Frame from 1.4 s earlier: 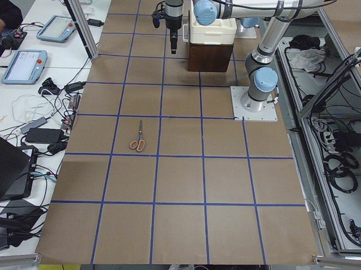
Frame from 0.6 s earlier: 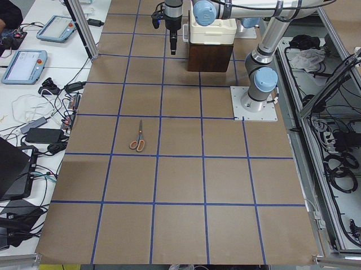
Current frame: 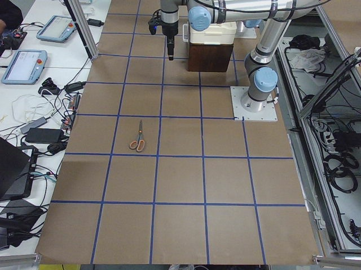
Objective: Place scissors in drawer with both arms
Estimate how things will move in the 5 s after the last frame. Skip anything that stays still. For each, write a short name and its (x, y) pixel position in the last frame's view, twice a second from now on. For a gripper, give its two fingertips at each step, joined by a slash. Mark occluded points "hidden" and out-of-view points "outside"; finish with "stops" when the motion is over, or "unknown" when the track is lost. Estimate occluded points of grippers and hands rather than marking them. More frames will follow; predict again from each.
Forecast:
robot's left gripper: (171, 61)/(171, 50) (161, 73)/(165, 63) (148, 88)/(157, 79) (143, 101)/(157, 94) (139, 115)/(155, 110) (135, 122)/(151, 121) (133, 128)/(149, 127) (133, 131)/(149, 131) (134, 134)/(149, 134) (135, 136)/(150, 136) (137, 136)/(147, 137)
robot's right gripper: (167, 7)/outside (172, 16)/(164, 10) (175, 19)/(165, 16) (177, 21)/(166, 18) (180, 24)/(168, 23) (177, 26)/(164, 25) (177, 28)/(164, 28) (178, 30)/(165, 32) (181, 31)/(169, 34) (185, 30)/(172, 34) (185, 31)/(173, 35)

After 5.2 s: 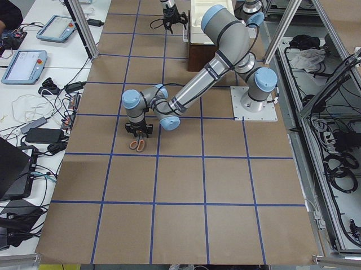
orange-handled scissors: (138, 140) (136, 131) (134, 119) (133, 104) (134, 99) stops
wooden drawer with white handle: (201, 38) (201, 38) (201, 38) (201, 38) (201, 38) (201, 38) (201, 38) (200, 38) (199, 37) (195, 37) (192, 37)
robot's left gripper: (138, 137)/(144, 138) (136, 133)/(141, 134) (133, 116)/(139, 117) (132, 99)/(137, 100) (132, 94)/(138, 95) (133, 96)/(139, 96) stops
robot's right gripper: (186, 31)/(174, 35) (186, 32)/(174, 36) (186, 33)/(174, 37) (185, 34)/(173, 38) (184, 35)/(172, 39) (185, 35)/(173, 39) (185, 35)/(173, 39) (184, 35)/(172, 39) (182, 36)/(170, 39) (178, 37)/(165, 40) (175, 38)/(162, 40)

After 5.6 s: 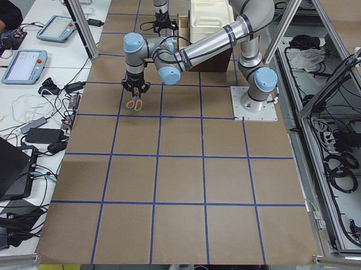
orange-handled scissors: (135, 99) (135, 100) (135, 100) (135, 100) (136, 100) (136, 101) (136, 101) (136, 101) (138, 92) (140, 80) (142, 68)
wooden drawer with white handle: (191, 37) (187, 37) (184, 37) (180, 37) (179, 37) (177, 38) stops
robot's left gripper: (134, 97)/(140, 97) (135, 97)/(140, 97) (135, 97)/(140, 98) (135, 98)/(140, 99) (135, 99)/(141, 99) (135, 99)/(141, 99) (135, 99)/(141, 99) (135, 99)/(141, 99) (135, 97)/(140, 98) (135, 82)/(141, 83) (141, 64)/(146, 65)
robot's right gripper: (173, 37)/(160, 39) (168, 36)/(156, 37) (165, 37)/(152, 38) (162, 38)/(149, 39) (160, 38)/(147, 39) (159, 39)/(146, 39) (158, 38)/(145, 39) (157, 38)/(144, 38) (158, 30)/(145, 30) (166, 12)/(152, 11) outside

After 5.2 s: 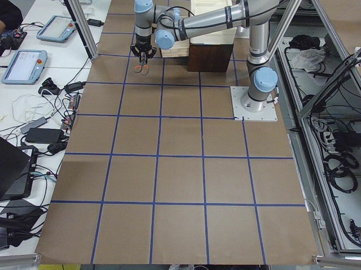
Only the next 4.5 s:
orange-handled scissors: (143, 64) (152, 55) (161, 46) (171, 37) (174, 40) stops
robot's left gripper: (144, 58)/(149, 59) (153, 45)/(158, 46) (163, 40)/(167, 41) (170, 37)/(174, 37) (173, 34)/(178, 35) (171, 33)/(180, 34) (163, 34)/(173, 32) (148, 45)/(158, 38) (149, 55)/(152, 44) (161, 54)/(162, 43)

